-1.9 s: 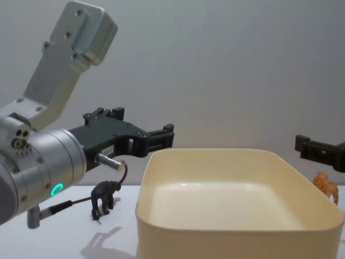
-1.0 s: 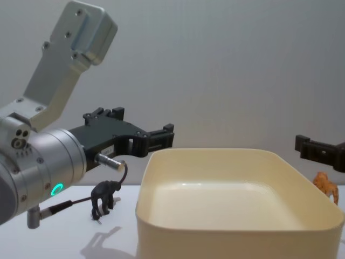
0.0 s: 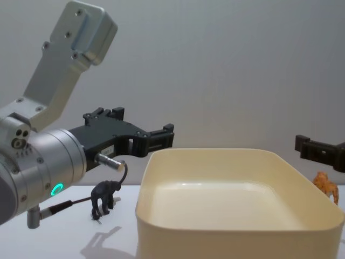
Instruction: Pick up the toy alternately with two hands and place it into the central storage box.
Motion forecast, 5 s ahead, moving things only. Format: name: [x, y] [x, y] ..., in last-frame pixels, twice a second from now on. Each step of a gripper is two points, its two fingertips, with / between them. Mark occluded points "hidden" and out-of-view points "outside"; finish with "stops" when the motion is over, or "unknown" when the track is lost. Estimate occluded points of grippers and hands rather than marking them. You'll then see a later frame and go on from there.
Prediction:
yellow toy sheep: hidden hidden hidden hidden hidden hidden hidden hidden hidden [333, 134] [286, 181]
robot's right gripper: [296, 141]/[344, 134] [296, 141]/[344, 134] [317, 147]/outside outside outside outside outside outside outside [338, 144]/outside [269, 143]/[287, 138]

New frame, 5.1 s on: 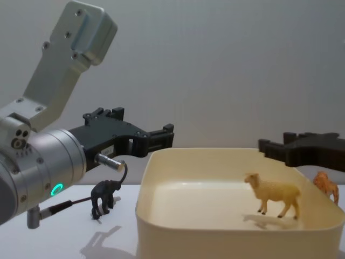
yellow toy sheep: [274, 193] [227, 205] stops
orange toy tiger: [325, 187] [325, 187] [325, 187] [325, 187] [325, 187] [325, 187] [325, 187] [325, 186] [323, 175] [315, 151] [308, 127]
robot's right gripper: [261, 144]/[281, 138] [270, 139]/[306, 130] [329, 136]/outside outside [341, 185]/outside [320, 188]/outside [307, 192]/[340, 186] [312, 191]/[327, 189] [320, 178]/[333, 177] [332, 136]/outside [305, 121]/[316, 121]

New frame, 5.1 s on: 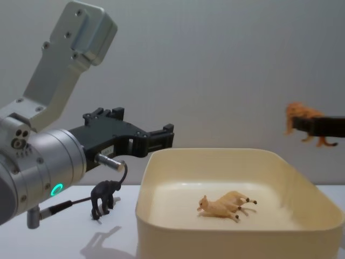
yellow toy sheep: [225, 205] [217, 205] stops
orange toy tiger: [307, 122] [275, 200] [268, 216] stops
black toy animal: [105, 197] [105, 197] [105, 197] [105, 197] [105, 197] [105, 197] [105, 197] [105, 197] [105, 197] [103, 189] [102, 178]
robot's left gripper: [118, 116]/[164, 133] [118, 116]/[164, 133] [118, 116]/[164, 133] [118, 116]/[164, 133] [119, 115]/[165, 132] [112, 124]/[156, 137] [87, 149]/[129, 159] [79, 171]/[119, 180] [78, 189]/[116, 196] [83, 196]/[109, 201] [89, 197]/[101, 199]
robot's right gripper: [294, 121]/[305, 121] [232, 134]/[251, 132] [214, 135]/[248, 132] [266, 113]/[302, 112] [324, 92]/outside [342, 85]/outside outside outside stops

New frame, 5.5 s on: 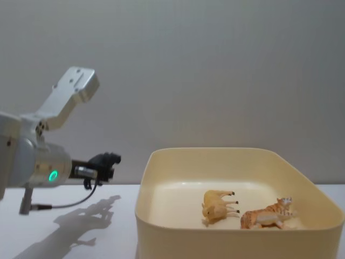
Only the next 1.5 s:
black toy animal: [101, 168] [132, 145] [157, 152] [173, 205]
robot's left gripper: [93, 171]/[105, 174] [120, 146]/[131, 150] [160, 132]/[170, 137] [188, 128]/[210, 141]

